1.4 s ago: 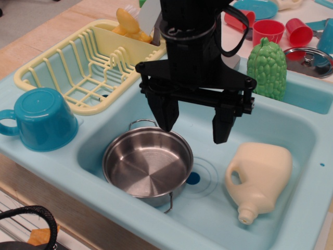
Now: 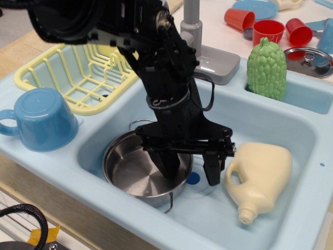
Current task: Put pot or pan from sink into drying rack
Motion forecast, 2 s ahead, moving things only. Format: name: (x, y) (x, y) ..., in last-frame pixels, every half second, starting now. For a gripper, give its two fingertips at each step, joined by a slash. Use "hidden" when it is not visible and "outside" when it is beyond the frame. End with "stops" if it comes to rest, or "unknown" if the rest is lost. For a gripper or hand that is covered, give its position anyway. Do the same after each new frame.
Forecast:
stainless steel pot: (148, 166) (152, 161) (163, 148) (156, 122) (151, 106)
black robot gripper: (172, 179)/(214, 185) (182, 178)/(203, 184) (196, 161)/(206, 166) (191, 137)/(202, 141) (188, 122)/(200, 127)

